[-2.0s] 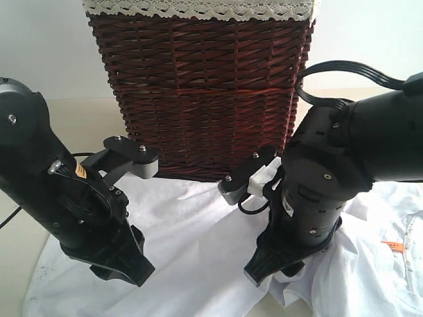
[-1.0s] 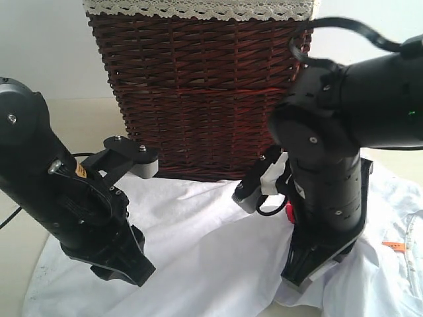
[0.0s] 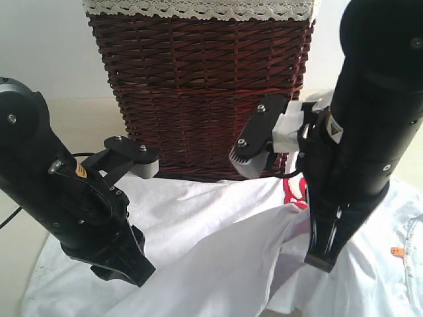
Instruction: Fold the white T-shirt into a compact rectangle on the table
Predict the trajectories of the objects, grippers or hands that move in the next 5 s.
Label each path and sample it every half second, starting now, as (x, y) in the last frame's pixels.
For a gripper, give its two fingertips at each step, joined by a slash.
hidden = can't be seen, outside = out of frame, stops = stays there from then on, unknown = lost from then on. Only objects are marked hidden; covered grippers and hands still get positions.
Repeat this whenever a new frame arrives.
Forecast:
robot's left gripper: (126, 259)/(145, 277) (126, 259)/(145, 277) (126, 259)/(145, 277) (126, 259)/(146, 277) (126, 259)/(146, 277) (125, 263)/(144, 282) (124, 266)/(143, 285) (123, 267)/(142, 287) (121, 273)/(139, 293) (132, 269)/(132, 269) (88, 286)/(89, 286)
robot's right gripper: (321, 228)/(322, 227) (264, 283)/(264, 281) (317, 278)/(344, 237) outside outside outside outside outside outside outside outside

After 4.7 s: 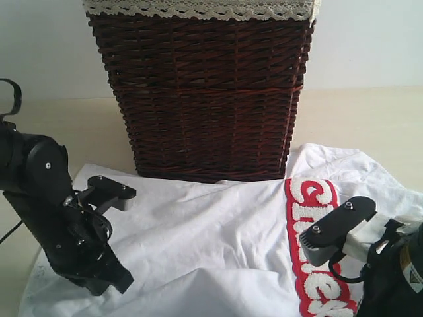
robot's left gripper: (105, 290)/(105, 290) (70, 272)/(71, 272) (78, 301)/(78, 302) outside outside (46, 304)/(47, 305) (64, 297)/(64, 297) (64, 295)/(64, 296) (64, 295)/(64, 296) (65, 297)/(65, 298) (66, 299)/(66, 300)

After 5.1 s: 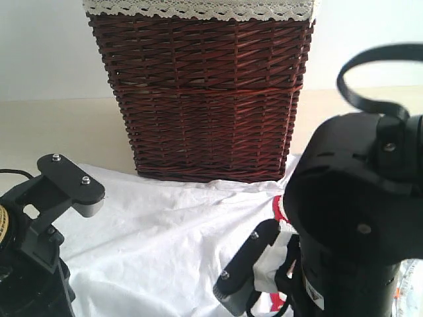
robot's left gripper: (66, 299)/(66, 300) (64, 301)/(65, 301) (64, 305)/(65, 306) outside outside outside outside outside outside outside outside
robot's right gripper: outside outside outside (363, 295)/(399, 260) (392, 249)/(396, 248) (401, 254)/(402, 254) (399, 211)/(399, 211) (397, 210)/(398, 210) (394, 209)/(394, 209) (390, 208)/(390, 208) (386, 207)/(386, 207)

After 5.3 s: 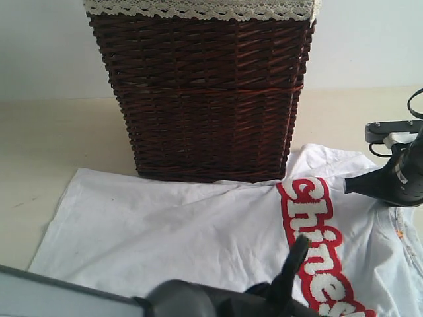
white T-shirt with red lettering: (230, 250) (229, 249) (229, 249) (226, 249) (216, 248) (214, 248) stops
robot's left gripper: outside (226, 288)/(227, 288) (101, 217)/(102, 217) (69, 217)/(69, 217) (45, 214)/(45, 214) (56, 154)/(57, 154) (60, 100)/(60, 100) (62, 98)/(62, 98) (62, 99)/(63, 99) (64, 98)/(64, 98) (65, 102)/(65, 102)
robot's right gripper: (384, 205)/(385, 205) (372, 167)/(376, 167) (374, 208)/(387, 209) (366, 190)/(379, 191) (337, 157)/(368, 162) (327, 153)/(356, 156) outside outside outside outside outside

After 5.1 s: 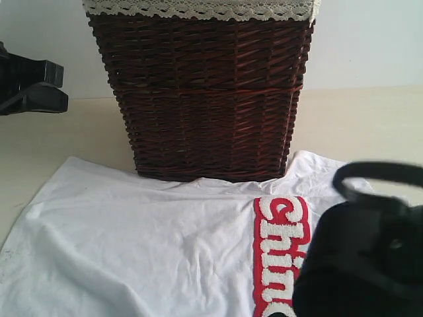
white T-shirt with red lettering: (214, 251) (214, 251) (215, 250) (226, 247) stops
robot's left gripper: (65, 102)/(65, 102) (65, 193)/(66, 193) (64, 219)/(64, 220) (65, 218)/(65, 218) (40, 229)/(54, 261) (27, 213)/outside (52, 236)/(20, 301) (50, 243)/(18, 306) (47, 244)/(12, 305) stops
robot's right gripper: outside (343, 241)/(344, 240) (380, 224)/(380, 224) (391, 197)/(391, 197) (391, 135)/(406, 137) (379, 126)/(393, 130) stops

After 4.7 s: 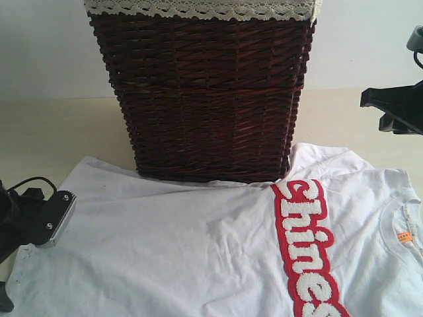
robot's right gripper: (378, 126)/(393, 130) (378, 126)/(393, 129) (378, 126)/(393, 129) (378, 126)/(393, 129) (378, 131)/(393, 132) (368, 177)/(404, 157) (408, 241)/(406, 185) outside/(414, 219) outside/(415, 223) outside/(410, 222) outside/(411, 223)

